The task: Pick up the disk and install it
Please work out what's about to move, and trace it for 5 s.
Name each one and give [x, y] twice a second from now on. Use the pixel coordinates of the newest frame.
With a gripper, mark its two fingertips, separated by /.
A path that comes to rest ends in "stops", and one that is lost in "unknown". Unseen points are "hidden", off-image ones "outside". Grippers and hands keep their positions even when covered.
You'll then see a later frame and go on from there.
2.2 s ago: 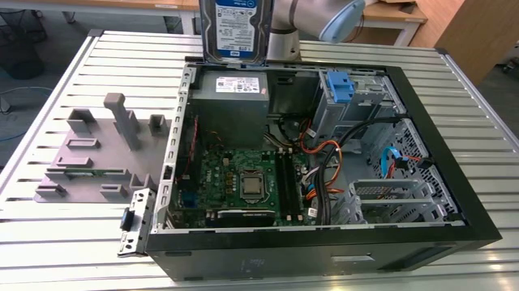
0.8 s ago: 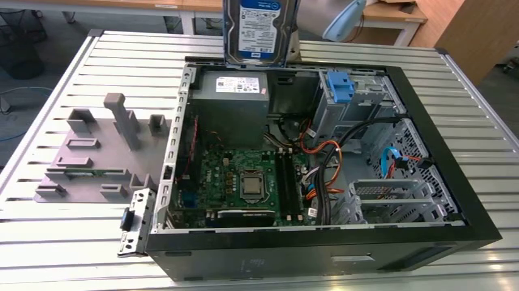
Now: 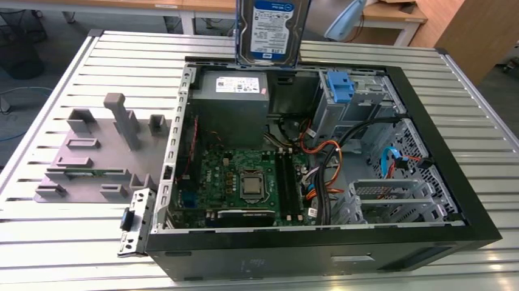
hard disk in blue caddy: [272, 23] [278, 23] [281, 24] [282, 24] [282, 25] [283, 27] [284, 30] [285, 35] [287, 40] [289, 45] [291, 51]
gripper: [273, 1]/[273, 9] [280, 1]/[281, 10] [285, 2]/[286, 10] [285, 1]/[286, 10] [285, 2]/[286, 11] [286, 3]/[287, 12] [286, 6]/[288, 15] [288, 10]/[289, 20] [289, 15]/[291, 25] [291, 21]/[292, 31] [293, 26]/[294, 37]

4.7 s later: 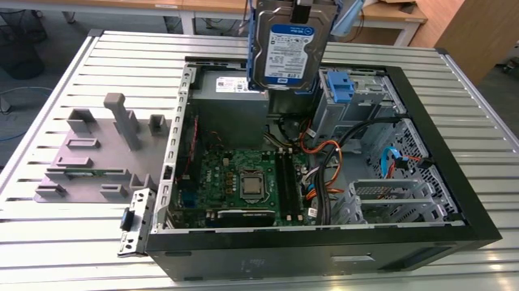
hard disk in blue caddy: [289, 47] [292, 54] [294, 60] [296, 66] [298, 73] [300, 81] [302, 88] [304, 97] [307, 106] [310, 114] [311, 119]
gripper: [292, 23]/[293, 33] [294, 31]/[296, 42] [296, 37]/[298, 49] [298, 44]/[300, 56] [301, 51]/[303, 64] [303, 58]/[305, 72] [305, 67]/[308, 81] [308, 75]/[310, 90] [311, 84]/[313, 100] [313, 93]/[316, 110] [314, 95]/[317, 113]

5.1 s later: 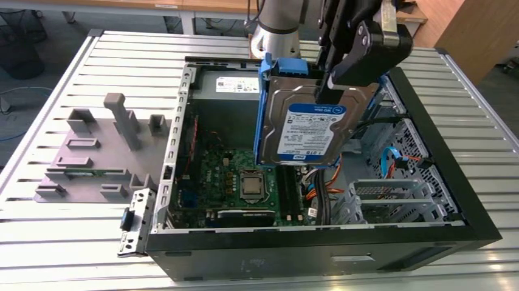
hard disk in blue caddy: [311, 120] [313, 125] [313, 125] [318, 126] [327, 126] [339, 126] [350, 127] [356, 129] [361, 131] [365, 135] [370, 139]
gripper: [314, 96]/[317, 114] [316, 103]/[319, 121] [316, 103]/[320, 121] [317, 103]/[321, 121] [327, 104]/[331, 122] [340, 104]/[344, 122] [353, 104]/[358, 122] [360, 105]/[365, 123] [363, 110]/[368, 128] [366, 115]/[372, 134] [370, 117]/[377, 136]

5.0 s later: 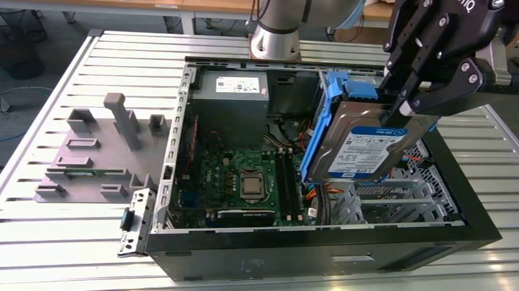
hard disk in blue caddy: [370, 139] [380, 140] [390, 141] [398, 143] [405, 145] [412, 148] [418, 150] [423, 153] [427, 154] [430, 155] [431, 156]
gripper: [370, 117]/[377, 136] [381, 119]/[388, 137] [393, 120]/[400, 138] [400, 123]/[407, 141] [407, 125]/[414, 143] [415, 126]/[424, 145] [423, 129]/[432, 147] [428, 132]/[437, 150] [431, 133]/[440, 152] [435, 134]/[444, 152] [436, 135]/[445, 153]

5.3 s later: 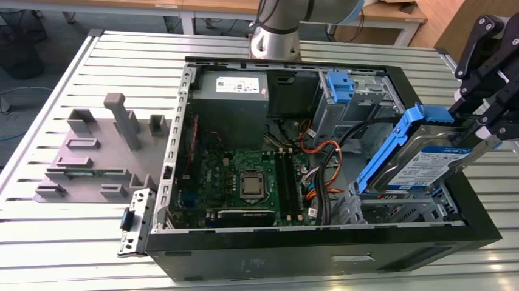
hard disk in blue caddy: [431, 156] [430, 157] [430, 158] [429, 159] [427, 160] [424, 162] [421, 166] [418, 169] [414, 173] [411, 176] [408, 179]
gripper: [436, 135]/[445, 153] [435, 136]/[444, 154] [435, 137]/[444, 155] [434, 137]/[443, 155] [433, 139]/[442, 157] [431, 140]/[440, 158] [427, 145]/[435, 163] [423, 149]/[431, 167] [419, 153]/[427, 171] [415, 157]/[422, 175] [412, 161]/[419, 178]

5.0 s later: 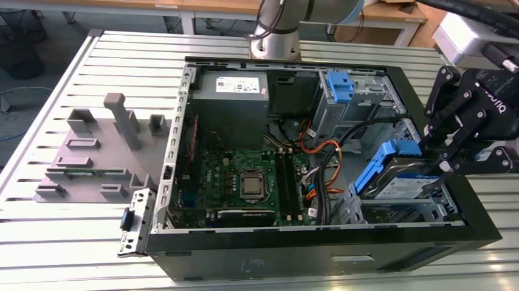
hard disk in blue caddy: [408, 179] [405, 182] [403, 184] [401, 187] [397, 190] [393, 194] [390, 197] [383, 204] [379, 208] stops
gripper: [412, 161]/[419, 178] [408, 165]/[415, 182] [405, 169]/[411, 185] [403, 171]/[409, 187] [400, 173]/[406, 190] [399, 175]/[404, 191] [399, 175]/[404, 191] [398, 173]/[405, 194] stops

